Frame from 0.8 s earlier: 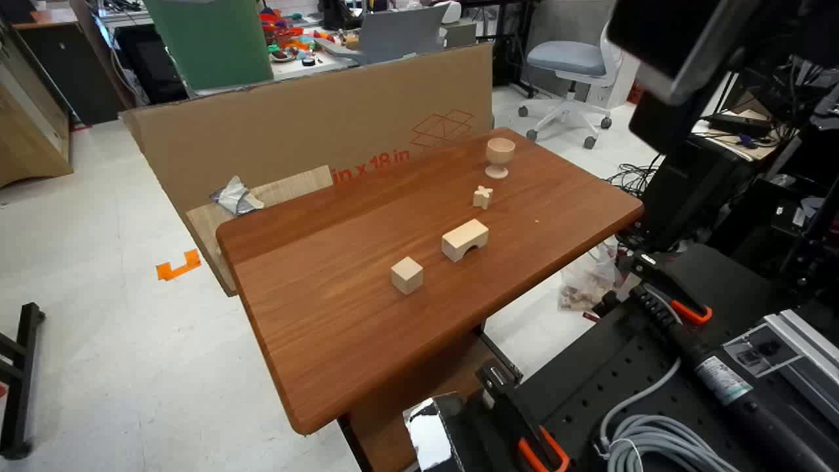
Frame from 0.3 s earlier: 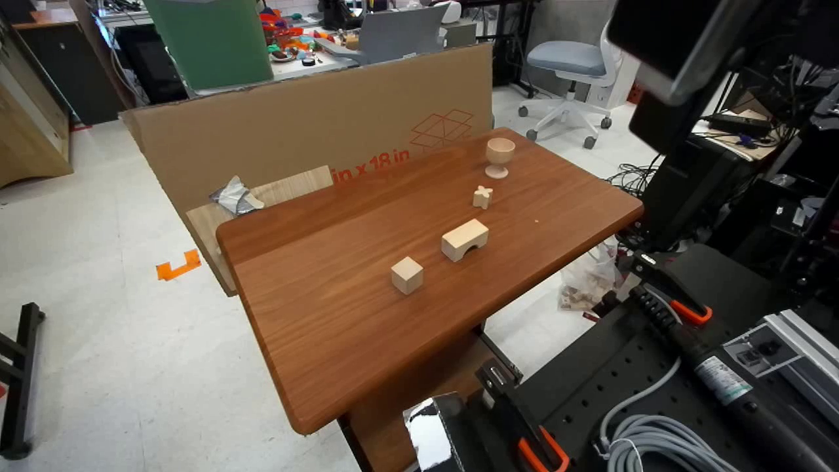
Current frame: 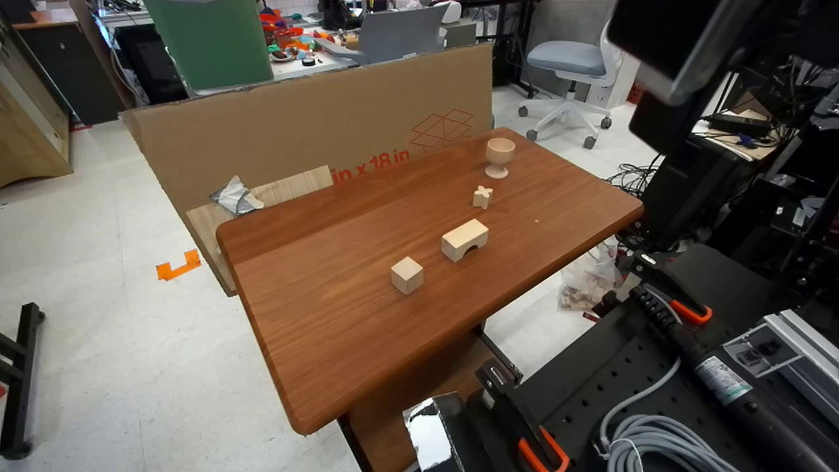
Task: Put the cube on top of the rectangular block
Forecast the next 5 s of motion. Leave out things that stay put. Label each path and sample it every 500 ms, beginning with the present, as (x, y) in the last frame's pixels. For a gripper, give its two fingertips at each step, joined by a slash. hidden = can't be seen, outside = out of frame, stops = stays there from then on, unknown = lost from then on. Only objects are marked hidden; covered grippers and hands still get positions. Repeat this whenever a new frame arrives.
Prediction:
wooden cube: (406, 275) (406, 275) (406, 275) (406, 275) (406, 275) (406, 275) (405, 276) (413, 270) (439, 246) (466, 222) (478, 214)
gripper: (819, 48)/(670, 127) (797, 63)/(654, 139) (685, 142)/(584, 194) (556, 195)/(491, 234) (473, 240)/(423, 287) (446, 249)/(400, 297) (428, 261)/(386, 303) (408, 279)/(391, 295) (427, 251)/(407, 262) (480, 224)/(460, 231) (491, 213)/(471, 220)

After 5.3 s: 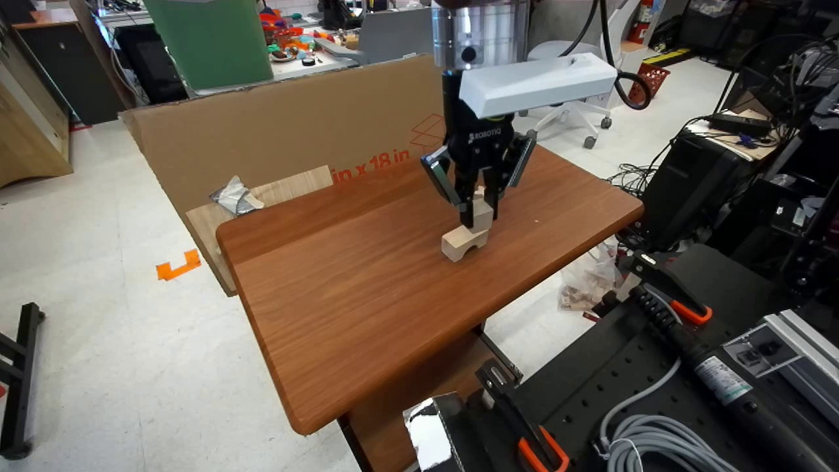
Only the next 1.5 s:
gripper: (490, 218)/(470, 225) (487, 227)/(467, 235) (478, 223)/(459, 232) (483, 220)/(440, 239)

